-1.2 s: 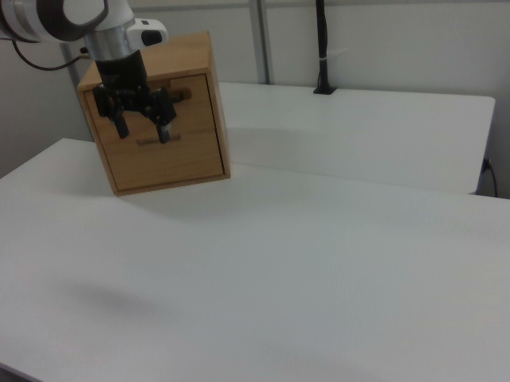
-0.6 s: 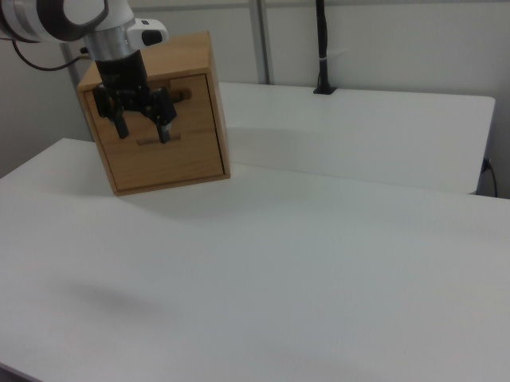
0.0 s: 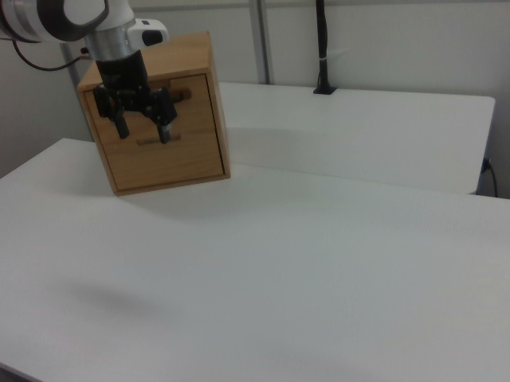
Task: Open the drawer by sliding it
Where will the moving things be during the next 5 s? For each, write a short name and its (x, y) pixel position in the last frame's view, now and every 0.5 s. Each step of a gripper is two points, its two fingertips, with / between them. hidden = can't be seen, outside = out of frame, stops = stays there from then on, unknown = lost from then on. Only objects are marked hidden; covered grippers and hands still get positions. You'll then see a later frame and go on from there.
wooden drawer with black handle: (152, 107) (152, 107) (152, 107) (152, 107) (152, 107) (152, 107) (152, 108) (151, 111) (149, 120) (146, 130) (144, 136)
gripper: (166, 142)/(128, 138) (168, 136)/(137, 126) (161, 118)/(150, 98) (159, 104)/(155, 90) (160, 109)/(157, 94) (156, 110)/(153, 96) (156, 108)/(155, 103) (155, 114)/(154, 109) (154, 129)/(154, 125) (154, 143)/(154, 139) (152, 153)/(152, 150)

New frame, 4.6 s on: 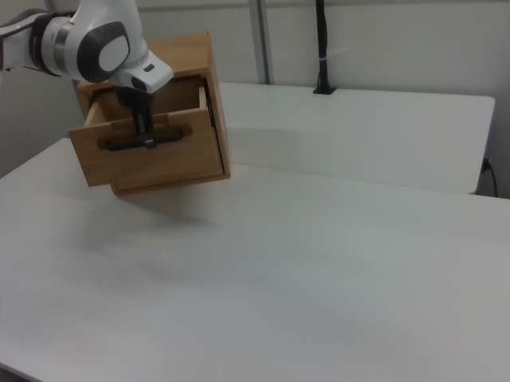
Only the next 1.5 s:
gripper: (153, 147)/(153, 143) (153, 154)/(153, 150) (160, 154)/(158, 131) (130, 142)/(121, 126)

